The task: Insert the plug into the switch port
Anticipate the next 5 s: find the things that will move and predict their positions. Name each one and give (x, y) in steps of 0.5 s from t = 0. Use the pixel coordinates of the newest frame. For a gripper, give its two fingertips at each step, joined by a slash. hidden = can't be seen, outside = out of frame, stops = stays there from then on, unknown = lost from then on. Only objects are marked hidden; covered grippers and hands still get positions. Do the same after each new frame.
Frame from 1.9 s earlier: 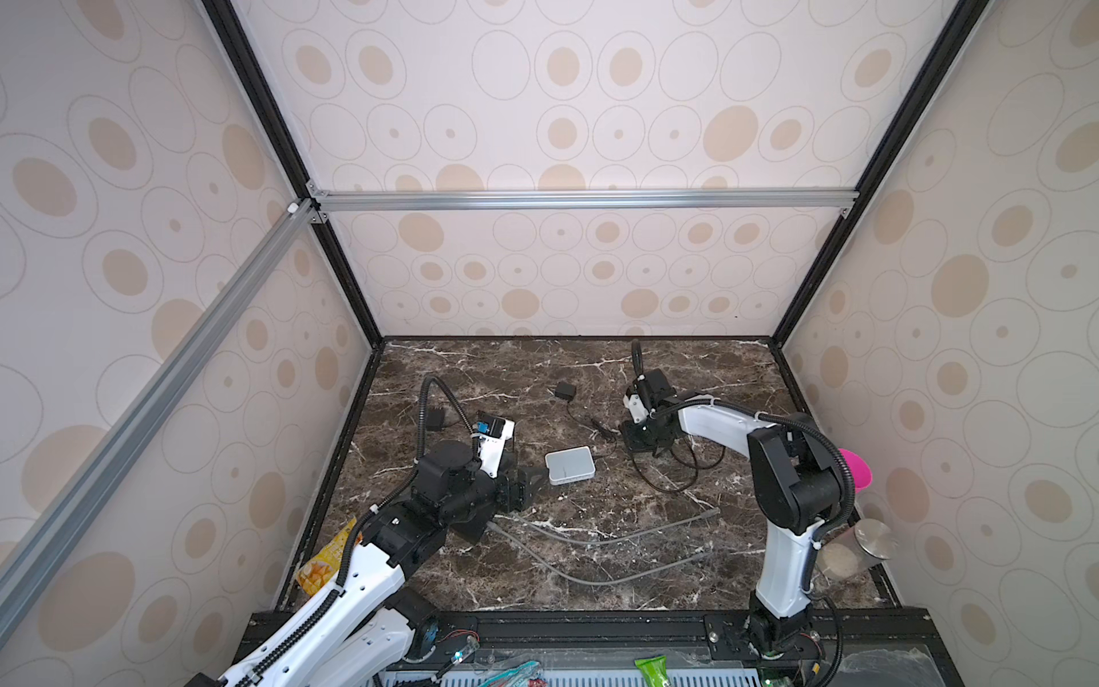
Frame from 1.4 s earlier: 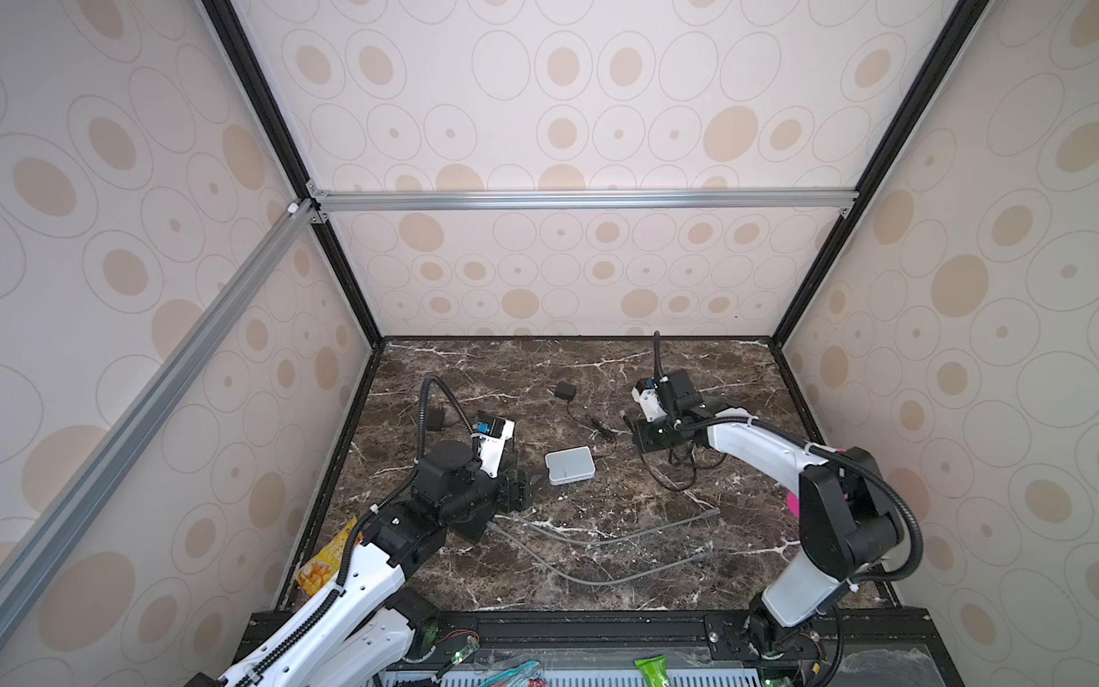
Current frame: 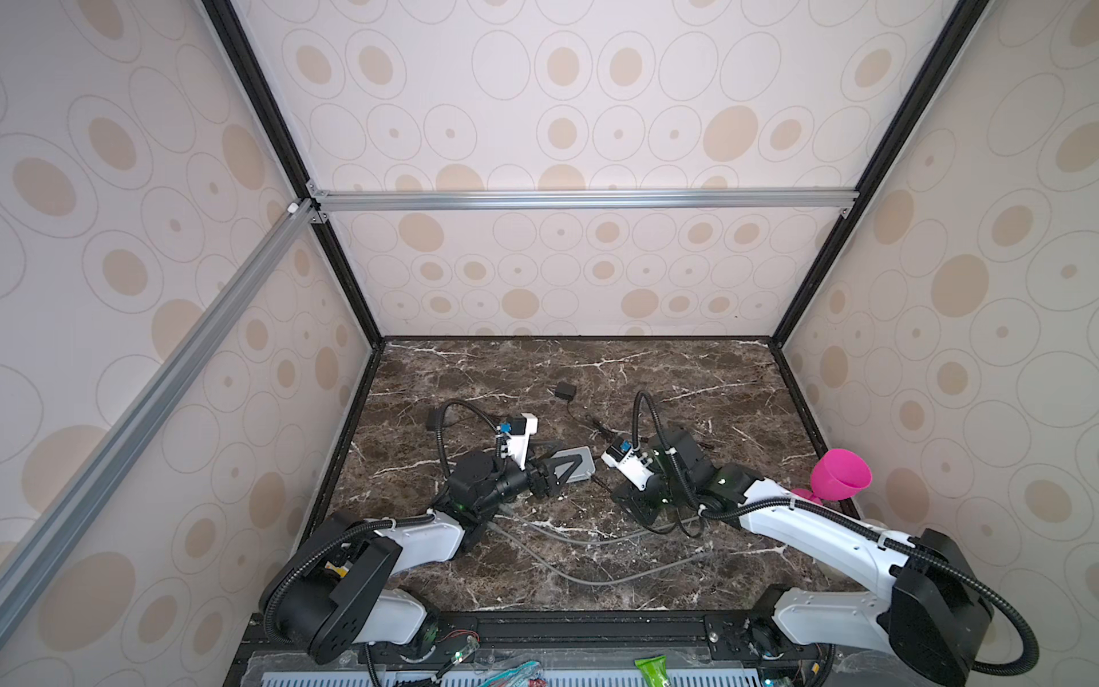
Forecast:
black ethernet cable: (658, 503) (661, 505) (662, 509) (666, 513) (664, 512) (656, 511) (648, 518) (651, 523) (654, 524) stops
robot's left gripper: (564, 445)/(579, 458) (572, 454)/(585, 464) (568, 447)/(582, 456) (556, 473)/(569, 479) (556, 475)/(566, 485) (548, 460)/(561, 475) (563, 492)/(572, 521) (580, 502)/(585, 530) (597, 495)/(602, 528) (598, 500)/(598, 522) (610, 507)/(607, 523)
robot's right gripper: (613, 495)/(613, 495) (619, 492)/(619, 492) (619, 497)/(619, 497) (626, 500)/(626, 500) (625, 489)/(625, 489) (619, 493)/(619, 493) (619, 509)/(619, 509) (625, 522)/(625, 522) (632, 523)/(632, 523) stops

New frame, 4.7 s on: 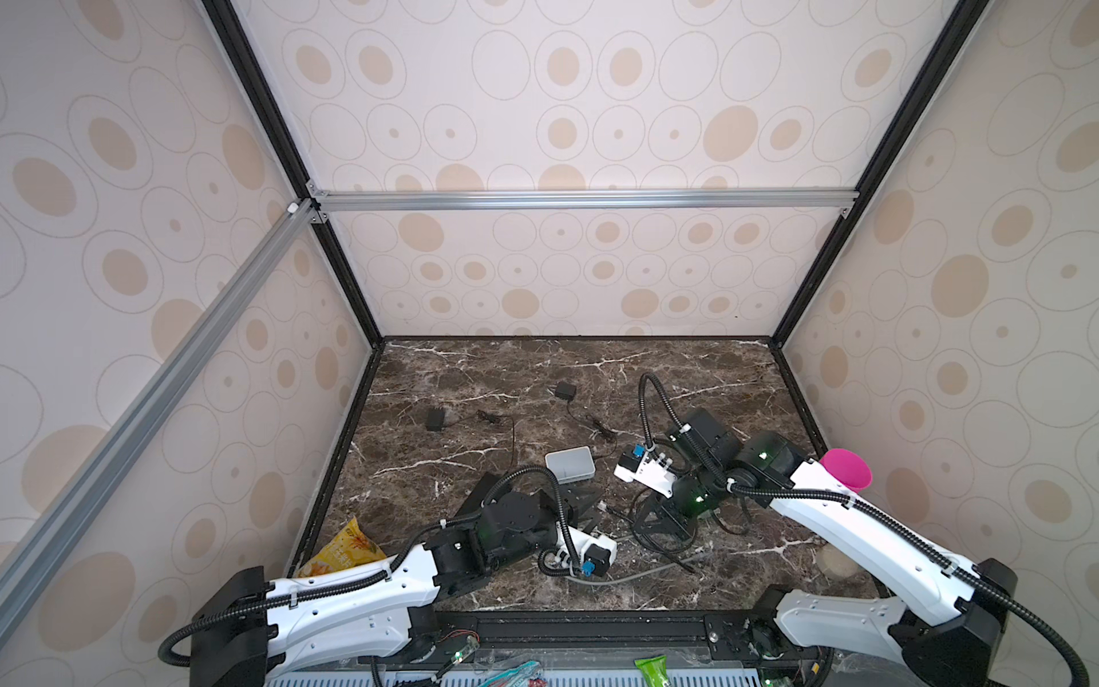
black ethernet cable: (658, 526) (660, 527) (661, 528) (671, 532) (668, 540) (651, 550) (634, 559) stops
robot's left gripper: (603, 496)/(602, 517) (610, 509)/(607, 522) (610, 511)/(609, 514) (623, 524)/(623, 527) (597, 529)/(597, 532) (602, 536)/(603, 539) (603, 535)/(603, 537) (504, 448)/(521, 455) (411, 456)/(429, 457) stops
robot's right gripper: (636, 526)/(636, 526) (634, 525)/(634, 525) (635, 525)/(635, 525) (649, 510)/(654, 495) (636, 524)/(640, 511) (617, 525)/(618, 508) (615, 532)/(617, 513) (613, 550)/(618, 535) (556, 559)/(560, 540) (567, 564)/(569, 546) (568, 570)/(570, 553)

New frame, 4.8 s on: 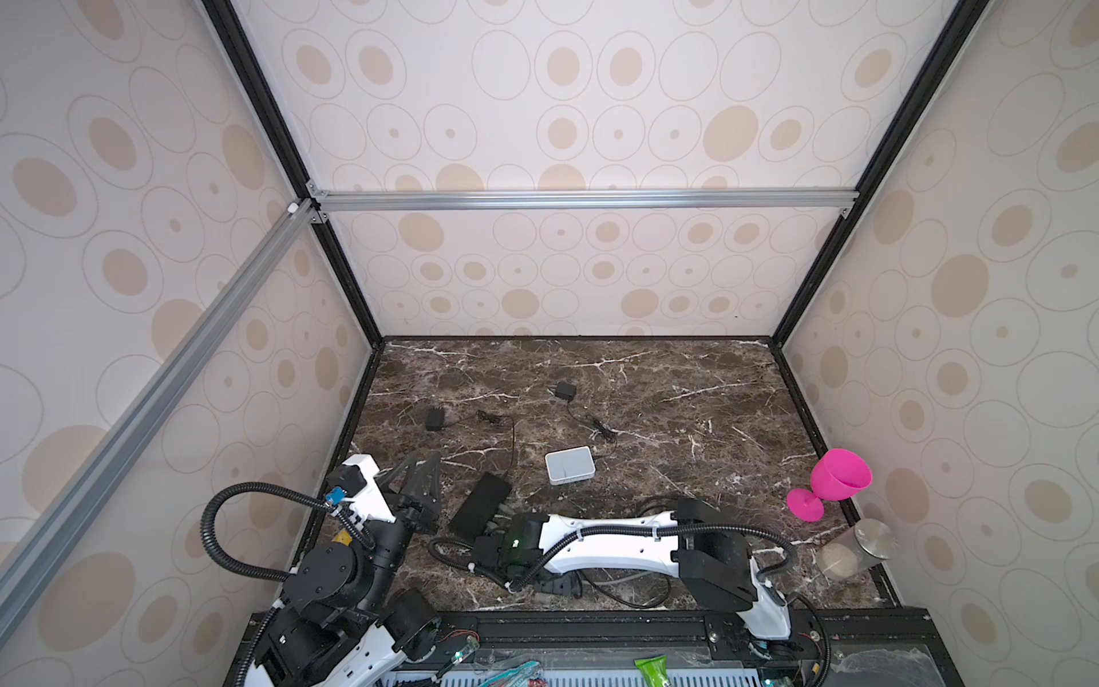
black ethernet cable: (629, 556) (629, 556) (629, 555) (637, 548) (666, 536) (665, 550) (659, 551) (652, 552) (647, 553) (644, 551) (644, 544)
robot's left gripper: (418, 457)/(437, 457) (419, 457)/(437, 458) (418, 458)/(435, 458) (417, 459)/(435, 459) (462, 451)/(490, 458) (561, 492)/(574, 519) (587, 507)/(589, 541) (594, 514)/(595, 532) (597, 522)/(597, 527) (597, 522)/(597, 526) (593, 509)/(594, 513)
robot's right gripper: (568, 568)/(570, 551) (569, 570)/(570, 553) (569, 566)/(570, 554) (571, 559)/(572, 555) (630, 496)/(631, 493) (626, 535)/(627, 532) (614, 541)/(614, 538) (606, 534)/(606, 531) (607, 530)/(607, 527) (606, 527)/(606, 524) (617, 531)/(619, 511)

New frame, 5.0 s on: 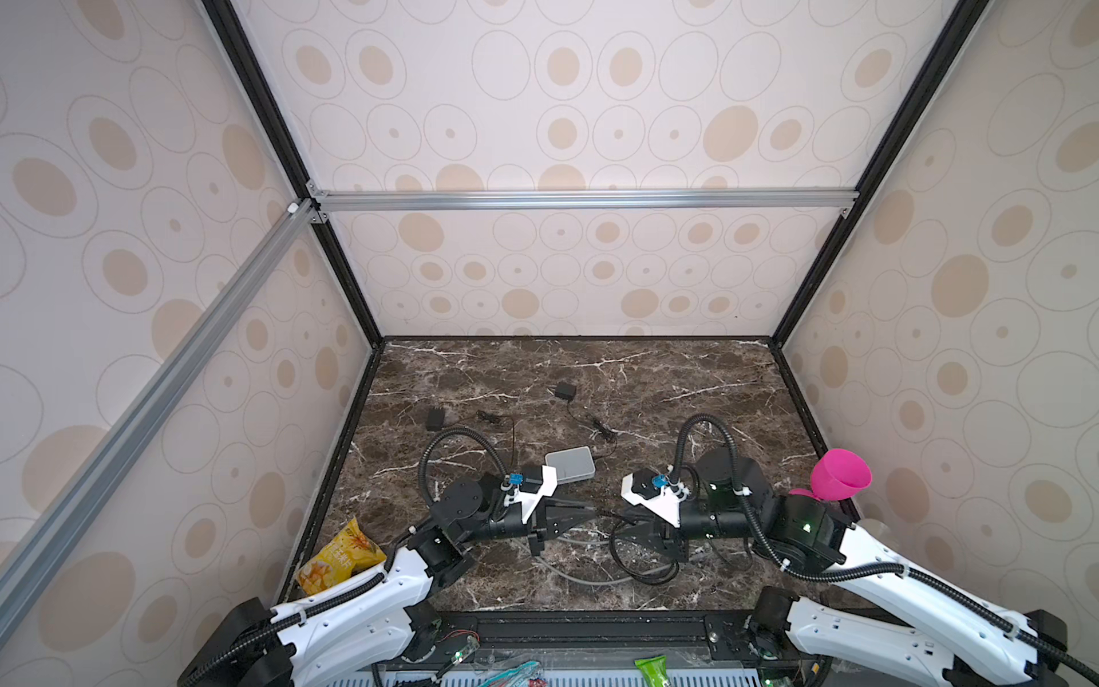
black ethernet cable: (644, 544) (640, 541) (640, 541) (666, 512) (691, 482) (708, 464) (709, 474) (716, 481) stops
robot's left gripper: (593, 509)/(594, 513) (593, 505)/(594, 510) (593, 506)/(594, 510) (583, 475)/(594, 516) (545, 440)/(571, 468) (550, 448)/(580, 463) (566, 430)/(594, 437) (583, 427)/(610, 457) (566, 454)/(575, 491) (572, 452)/(585, 483) (572, 458)/(587, 478)
robot's right gripper: (617, 531)/(619, 511) (605, 518)/(607, 506) (602, 515)/(604, 507) (606, 510)/(607, 507) (712, 329)/(715, 327) (676, 430)/(678, 428) (668, 446)/(670, 445) (674, 446)/(677, 444) stops

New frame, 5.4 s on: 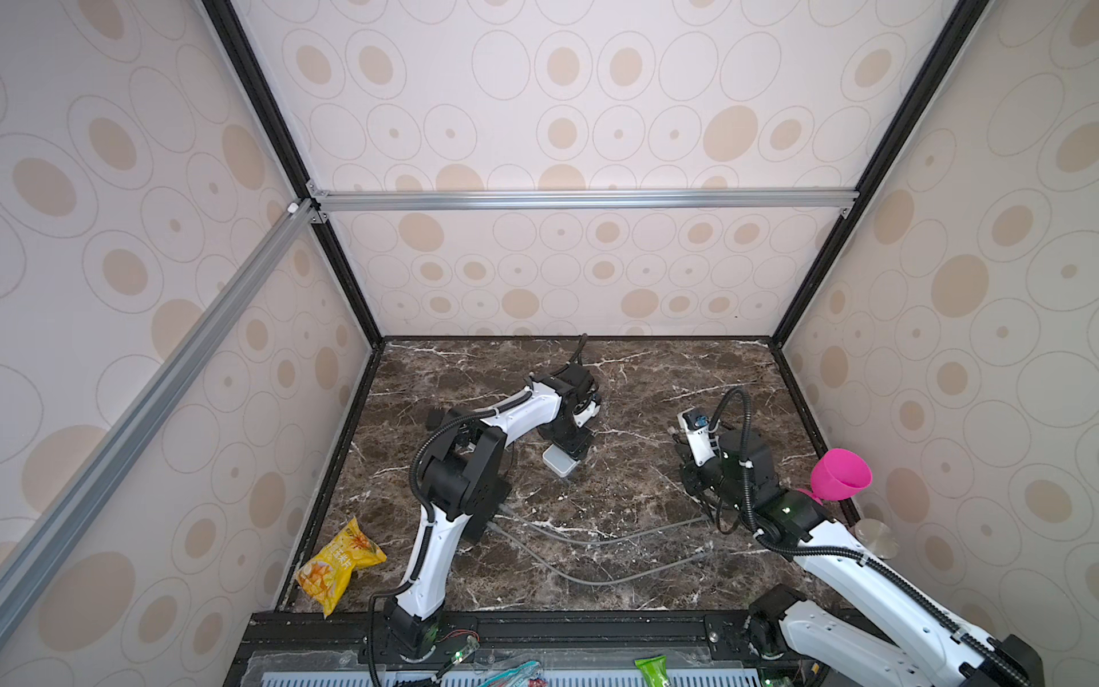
black ethernet cable: (720, 486) (720, 486) (711, 483) (701, 482) (690, 480) (680, 479) (669, 480) (658, 481) stops
robot's left gripper: (561, 441)/(583, 454) (559, 441)/(587, 445) (546, 438)/(574, 438) (558, 433)/(580, 435) (557, 433)/(580, 437) (548, 433)/(564, 434) (553, 437)/(567, 437) (557, 436)/(571, 435) (557, 435)/(568, 433) stops
robot's right gripper: (678, 444)/(681, 443) (678, 444)/(681, 443) (674, 447)/(677, 446) (635, 429)/(637, 427) (625, 461)/(626, 459) (617, 468)/(618, 466) (600, 478)/(601, 477) (583, 472)/(584, 471) stops

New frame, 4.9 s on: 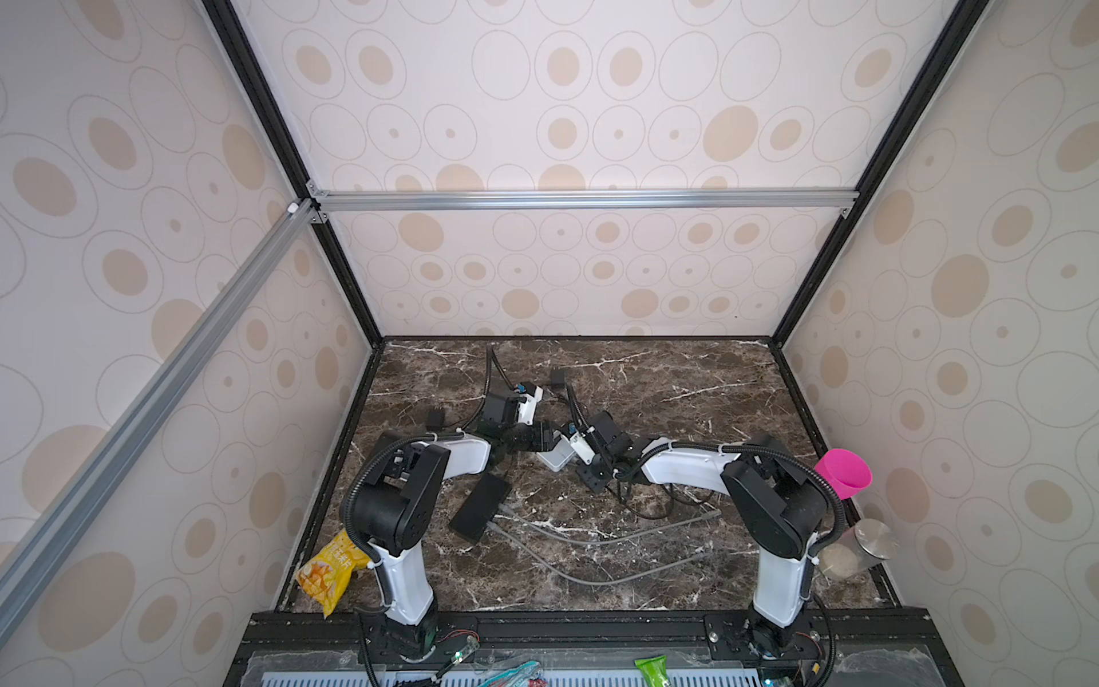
robot's left gripper: (549, 432)/(564, 431) (547, 438)/(560, 438) (550, 438)/(560, 437) (552, 437)/(561, 436) (553, 434)/(561, 433) (551, 429)/(559, 428) (547, 423)/(556, 422) (547, 421)/(555, 421) (564, 431)/(573, 432) (576, 441)/(585, 443) (576, 442)/(586, 444)
robot's right gripper: (584, 468)/(585, 467) (585, 466)/(586, 465) (583, 466)/(584, 464) (580, 464)/(581, 463) (578, 461)/(580, 459) (575, 454)/(576, 452) (570, 447)/(571, 445) (567, 444)/(569, 442) (581, 456)/(582, 455) (591, 465)/(592, 464) (594, 463)/(596, 462)

